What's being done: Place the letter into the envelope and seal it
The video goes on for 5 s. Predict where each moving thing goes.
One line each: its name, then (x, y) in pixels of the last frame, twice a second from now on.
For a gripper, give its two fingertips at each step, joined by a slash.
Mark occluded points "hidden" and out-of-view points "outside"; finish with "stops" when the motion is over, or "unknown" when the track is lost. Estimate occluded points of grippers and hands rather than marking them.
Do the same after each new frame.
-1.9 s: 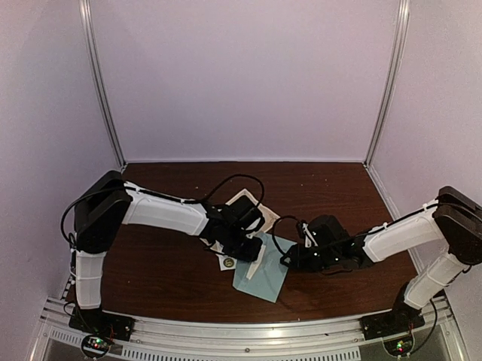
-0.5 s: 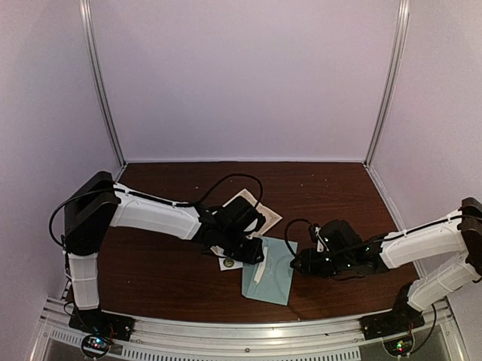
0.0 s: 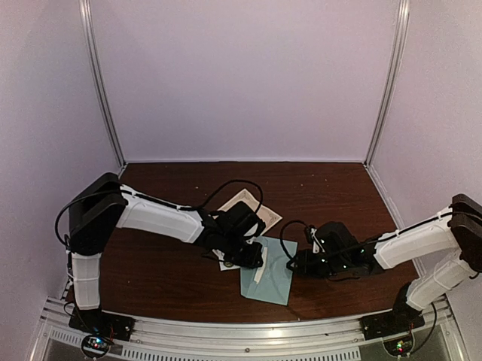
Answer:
robot's left gripper: (257, 264)/(262, 265) (263, 267)/(265, 267) (264, 265)/(267, 266) (249, 214)/(269, 219) (211, 185)/(235, 188) (197, 203)/(211, 204) (201, 222)/(209, 223) stops
robot's right gripper: (286, 266)/(296, 268) (285, 267)/(294, 268) (287, 264)/(296, 266) (298, 243)/(311, 244) (303, 219)/(321, 221) (292, 211)/(311, 214) (278, 211)/(293, 214) (275, 214)/(288, 217) (270, 213)/(280, 218) (279, 213)/(289, 217) (278, 213)/(288, 217)

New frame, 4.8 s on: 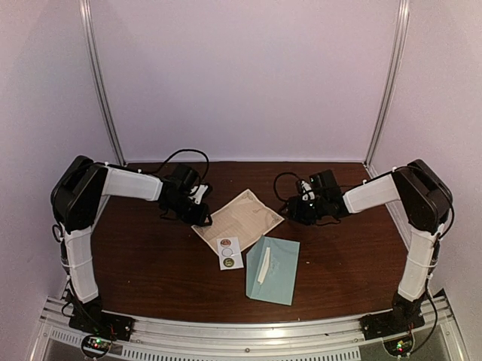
cream letter paper: (238, 222) (238, 222) (237, 220) (237, 220) (239, 217) (250, 199) (263, 184) (263, 189) (254, 182) stops
white sticker sheet: (229, 253) (229, 253) (229, 253) (230, 253) (231, 251) (233, 239) (229, 240) stops
robot's left gripper: (204, 222)/(211, 224) (204, 222)/(211, 224) (205, 223)/(211, 224) (205, 223)/(212, 224) (202, 220)/(209, 221) (176, 174)/(188, 176) (181, 171)/(193, 174) (204, 170)/(213, 177) (220, 184)/(227, 192) (231, 198)/(232, 200) (230, 196)/(230, 196)
robot's right gripper: (279, 212)/(289, 216) (276, 214)/(284, 219) (267, 213)/(275, 218) (264, 214)/(270, 219) (265, 208)/(267, 210) (264, 178)/(266, 179) (270, 157)/(271, 158) (268, 160)/(270, 160) (270, 146)/(270, 146) (270, 144)/(270, 144) (269, 150)/(270, 149)

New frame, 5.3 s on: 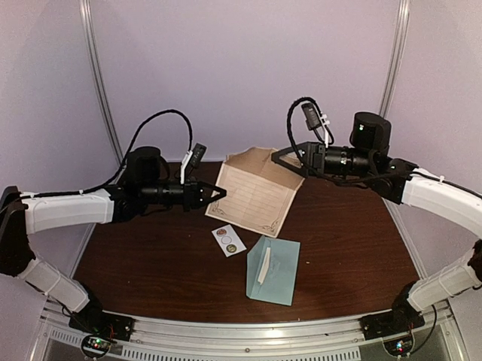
cream letter paper: (256, 188) (243, 195) (249, 205) (256, 211) (264, 199) (272, 188) (266, 164) (262, 159) (261, 159) (261, 173) (263, 175)
robot's left gripper: (225, 193)/(225, 193) (224, 189)/(224, 189) (227, 192)/(227, 192) (233, 196)/(233, 196) (234, 195)/(233, 198) (214, 168)/(217, 180) (217, 170)/(221, 177) (241, 180)/(240, 187) (241, 177)/(241, 179) (237, 176)/(237, 176) (236, 173)/(236, 174)
robot's right gripper: (273, 156)/(276, 154) (288, 145)/(292, 141) (267, 184)/(275, 172) (266, 197)/(267, 189) (266, 197)/(266, 197) (276, 176)/(276, 176) (279, 154)/(279, 154) (279, 148)/(279, 148) (280, 147)/(280, 147) (277, 158)/(277, 155) (276, 167)/(276, 167)

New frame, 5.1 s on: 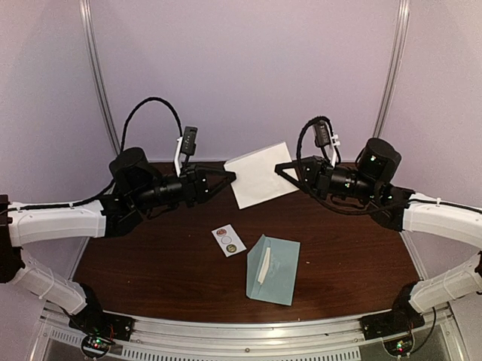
cream letter paper: (263, 175) (268, 176) (262, 191) (257, 201) (255, 204) (253, 203) (252, 199) (259, 208) (264, 218) (264, 215) (263, 192)
robot's left gripper: (233, 173)/(234, 175) (202, 156)/(215, 163) (230, 180)/(237, 189) (237, 191)/(240, 197) (240, 197)/(241, 198) (242, 200)/(242, 200) (237, 190)/(237, 190) (245, 206)/(245, 206) (250, 214)/(250, 214) (251, 213)/(251, 215) (239, 194)/(244, 205)
robot's right gripper: (276, 168)/(276, 168) (280, 169)/(280, 169) (269, 184)/(269, 184) (262, 192)/(262, 192) (261, 196)/(261, 196) (261, 196)/(261, 196) (277, 175)/(289, 164) (273, 184)/(279, 168) (269, 203)/(268, 192) (268, 200)/(268, 200) (275, 178)/(275, 178)

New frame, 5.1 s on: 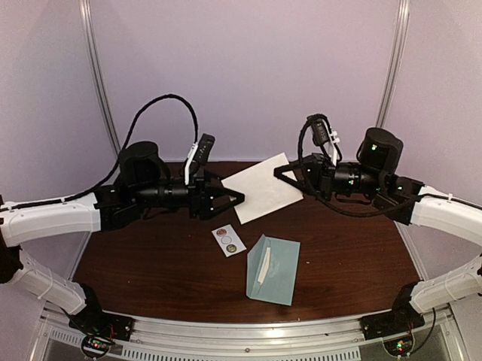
cream letter paper: (263, 188) (266, 166) (266, 173) (265, 181) (267, 204) (268, 215) (271, 216) (273, 187) (264, 166) (253, 165) (251, 167)
robot's left gripper: (239, 187)/(244, 198) (247, 179)/(249, 184) (252, 185)/(252, 185) (248, 197)/(248, 197) (245, 218)/(245, 218) (246, 227)/(246, 227) (246, 225)/(246, 225) (215, 182)/(229, 196) (224, 166)/(235, 176) (242, 176)/(244, 181) (244, 177)/(244, 179)
robot's right gripper: (275, 172)/(275, 172) (284, 151)/(284, 151) (287, 151)/(287, 150) (302, 154)/(306, 147) (276, 174)/(282, 161) (262, 212)/(263, 203) (263, 211)/(263, 211) (274, 174)/(274, 174) (268, 152)/(268, 152) (257, 152)/(257, 152) (255, 154)/(255, 154)

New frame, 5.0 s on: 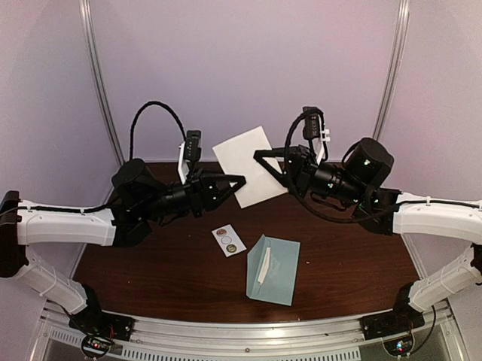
cream letter paper: (251, 167) (246, 165) (210, 146) (202, 156) (201, 162) (203, 163) (205, 165) (209, 169) (221, 180) (251, 229) (249, 250)
robot's left gripper: (244, 177)/(244, 179) (245, 180)/(245, 180) (206, 152)/(206, 152) (192, 165)/(192, 165) (195, 169)/(195, 169) (197, 171)/(197, 171) (197, 172)/(197, 172) (197, 172)/(197, 172) (215, 186)/(215, 186) (245, 235)/(245, 235) (244, 255)/(244, 255)
robot's right gripper: (255, 154)/(255, 154) (254, 159)/(256, 154) (274, 182)/(290, 177) (269, 225)/(289, 225) (274, 237)/(293, 240) (274, 245)/(293, 247) (265, 242)/(281, 243) (261, 241)/(277, 242) (269, 217)/(286, 216) (291, 234)/(307, 233) (287, 249)/(304, 248)

